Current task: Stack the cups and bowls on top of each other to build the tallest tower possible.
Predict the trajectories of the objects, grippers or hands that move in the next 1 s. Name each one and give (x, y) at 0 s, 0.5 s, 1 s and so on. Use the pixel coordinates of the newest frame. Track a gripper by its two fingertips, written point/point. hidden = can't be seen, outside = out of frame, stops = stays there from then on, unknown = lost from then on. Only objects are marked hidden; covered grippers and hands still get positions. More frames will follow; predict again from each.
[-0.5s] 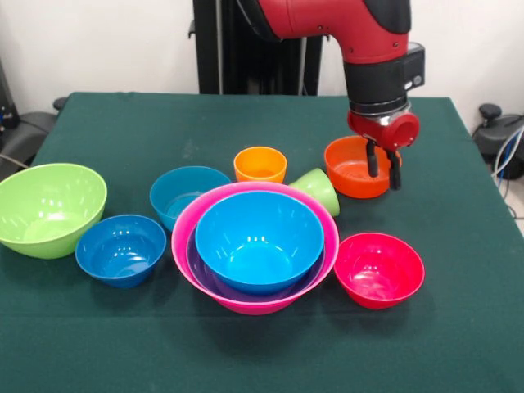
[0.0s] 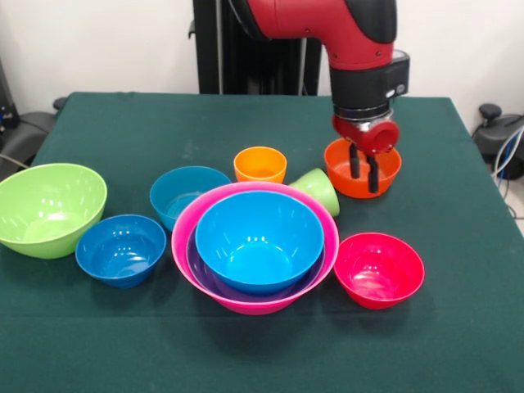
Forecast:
gripper: (369, 193)/(356, 181) (354, 196)/(342, 184) (350, 195)/(344, 189)

